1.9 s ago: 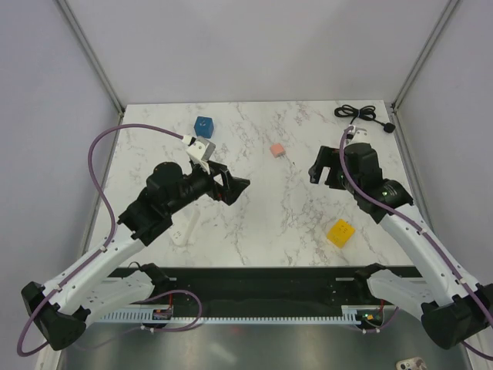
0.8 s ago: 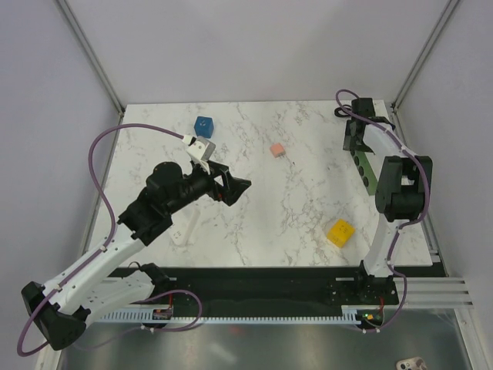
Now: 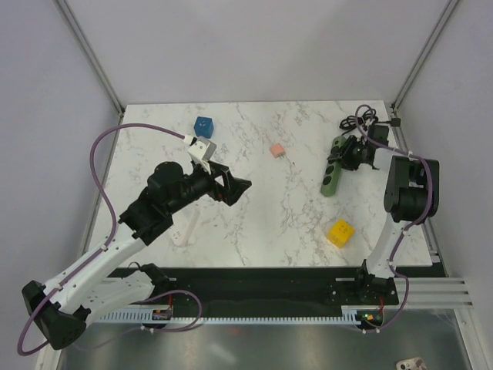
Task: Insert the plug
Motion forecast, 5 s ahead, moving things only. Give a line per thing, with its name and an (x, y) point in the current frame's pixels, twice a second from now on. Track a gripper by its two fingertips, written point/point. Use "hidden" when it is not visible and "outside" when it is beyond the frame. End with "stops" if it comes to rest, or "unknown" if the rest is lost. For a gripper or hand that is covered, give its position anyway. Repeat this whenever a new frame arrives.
green power strip: (334, 166) (310, 178) (308, 181) (309, 180) (309, 181) (294, 190) (286, 184) (283, 178) (277, 187) stops
robot's left gripper: (230, 167)/(251, 181) (232, 170)/(254, 181) (241, 178)/(263, 183) (245, 179)/(266, 183) (246, 187)/(267, 188) (242, 191)/(262, 192) (265, 192)/(286, 197) (272, 195)/(282, 198) (264, 203)/(275, 207) (260, 203)/(275, 208) (260, 198)/(280, 205)
robot's right gripper: (329, 159)/(334, 163) (300, 170)/(301, 175) (308, 163)/(317, 173) (311, 171)/(323, 178) (306, 171)/(315, 174) (294, 178)/(298, 182) (286, 166)/(287, 170) (286, 167)/(287, 172) (298, 162)/(308, 173) (328, 187)/(344, 199) (333, 204)/(354, 218)

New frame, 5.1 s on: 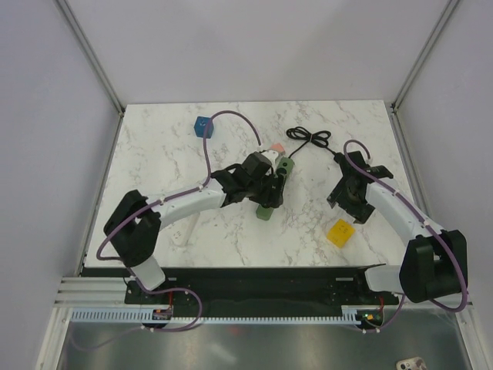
yellow cube plug: (340, 233) (339, 231) (326, 219) (309, 189) (299, 184) (295, 185) (294, 185) (293, 186) (289, 184) (276, 178) (264, 173)
robot's left gripper: (262, 195)/(282, 201) (266, 177)/(287, 184) (261, 180)/(281, 187) (269, 189)/(287, 198) (282, 185)/(297, 197) (274, 186)/(283, 193) (283, 195)/(284, 192) (288, 191)/(289, 187) (286, 189)/(287, 182) (270, 182)/(271, 172) (258, 183)/(261, 170)
robot's right gripper: (334, 207)/(355, 221) (336, 224)/(357, 237) (320, 209)/(335, 220) (310, 178)/(317, 193) (303, 175)/(304, 189) (297, 175)/(297, 182) (298, 178)/(296, 181) (295, 179)/(293, 182) (294, 174)/(302, 174) (302, 156)/(324, 150) (245, 215)/(267, 189)

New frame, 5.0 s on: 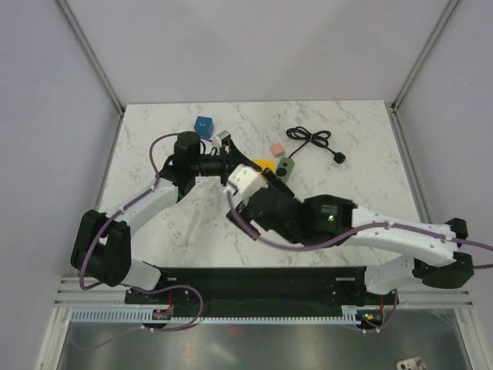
yellow cube plug: (263, 173) (260, 180) (258, 183) (259, 191) (260, 187) (273, 177) (277, 184) hidden (280, 170) stops
robot's left gripper: (258, 183)/(261, 170) (254, 189)/(258, 175) (253, 192)/(257, 179) (253, 199)/(257, 186) (253, 200)/(257, 187) (255, 199)/(261, 179) (232, 156)/(240, 137) (198, 165)/(218, 155) (203, 172)/(224, 166) stops
robot's right gripper: (245, 215)/(267, 189) (254, 218)/(265, 193) (257, 213)/(267, 189) (258, 206)/(266, 183) (258, 200)/(264, 184) (270, 188)/(280, 172) (275, 193)/(287, 175) (277, 169)/(289, 153) (280, 177)/(287, 162) (282, 174)/(287, 160) (284, 174)/(290, 161)

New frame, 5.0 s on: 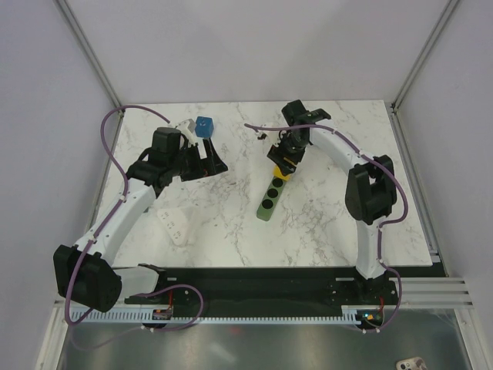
green power strip: (275, 189) (275, 189) (275, 189) (275, 189) (275, 189) (275, 189) (275, 189) (275, 189) (278, 187) (286, 183) (293, 183)
yellow cube plug: (283, 170) (282, 169) (282, 168) (283, 169) (283, 169) (283, 170) (282, 170) (282, 170) (286, 170) (301, 169) (309, 169)
robot's right gripper: (284, 174)/(290, 161) (284, 173)/(290, 160) (284, 172)/(290, 159) (284, 173)/(290, 160) (284, 174)/(290, 160) (283, 173)/(289, 160) (283, 175)/(289, 162) (282, 177)/(288, 164) (283, 174)/(292, 163) (303, 174)/(316, 165) (309, 178)/(328, 164)

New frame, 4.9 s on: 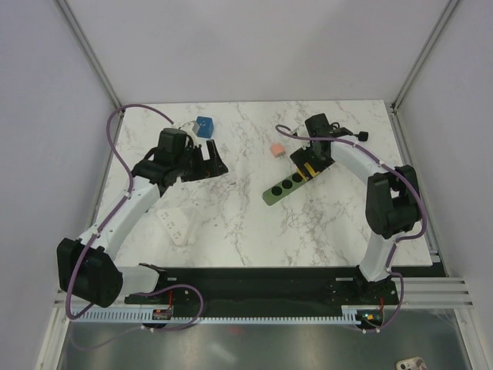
blue cube plug: (203, 127) (203, 127) (203, 127) (204, 128) (212, 124) (227, 118) (240, 134) (249, 146) (262, 156) stops
robot's left gripper: (204, 174)/(227, 169) (200, 160)/(224, 157) (197, 136)/(220, 135) (193, 124)/(214, 123) (199, 128)/(213, 128) (221, 113)/(234, 111) (231, 134)/(238, 133) (247, 152)/(247, 151) (258, 159)/(256, 158) (261, 159)/(259, 158) (259, 159)/(259, 155)
robot's right gripper: (309, 178)/(328, 164) (302, 159)/(328, 154) (299, 165)/(325, 163) (297, 164)/(322, 162) (296, 165)/(321, 164) (293, 166)/(316, 164) (280, 158)/(295, 158) (277, 155)/(282, 151) (271, 160)/(275, 154) (269, 159)/(270, 155) (265, 161)/(271, 155)

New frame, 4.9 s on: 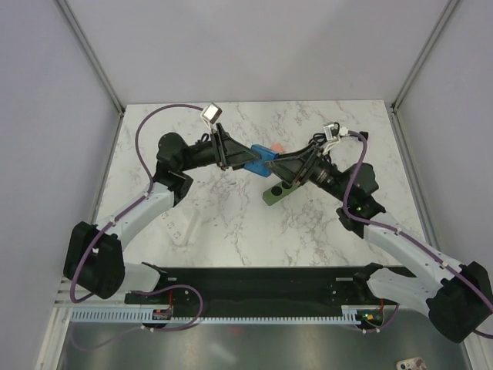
blue cube plug: (260, 160) (274, 163) (288, 180) (290, 181) (290, 179) (290, 177) (290, 178) (290, 179) (285, 181) (289, 183) (289, 183)
robot's left gripper: (261, 159)/(260, 155) (235, 153)/(246, 146) (205, 161)/(226, 156) (202, 160)/(224, 155) stops
robot's right gripper: (265, 161)/(269, 157) (273, 146)/(288, 140) (282, 183)/(297, 175) (283, 181)/(297, 172) (283, 178)/(297, 170) (282, 177)/(295, 169) (283, 177)/(296, 169) (283, 178)/(295, 170) (279, 179)/(292, 171) (283, 184)/(295, 175) (283, 183)/(295, 175)

